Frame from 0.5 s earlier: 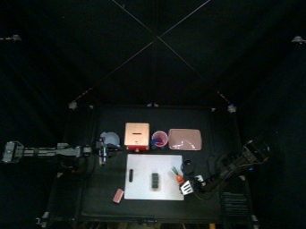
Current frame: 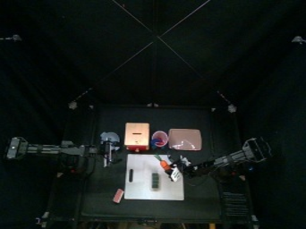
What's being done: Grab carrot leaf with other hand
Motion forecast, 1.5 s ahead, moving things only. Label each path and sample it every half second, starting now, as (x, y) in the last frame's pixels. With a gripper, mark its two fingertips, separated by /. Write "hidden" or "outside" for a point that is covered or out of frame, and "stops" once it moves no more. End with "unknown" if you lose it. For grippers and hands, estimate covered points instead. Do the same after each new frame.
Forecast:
toy carrot: (164, 164) (157, 160) (154, 160) (151, 160)
robot's left gripper: (126, 149)/(125, 161) (130, 150)/(129, 163) (136, 152)/(134, 164) (139, 154)/(138, 166)
robot's right gripper: (166, 173)/(170, 167) (159, 167)/(162, 160) (155, 167)/(158, 159) (153, 165)/(156, 157)

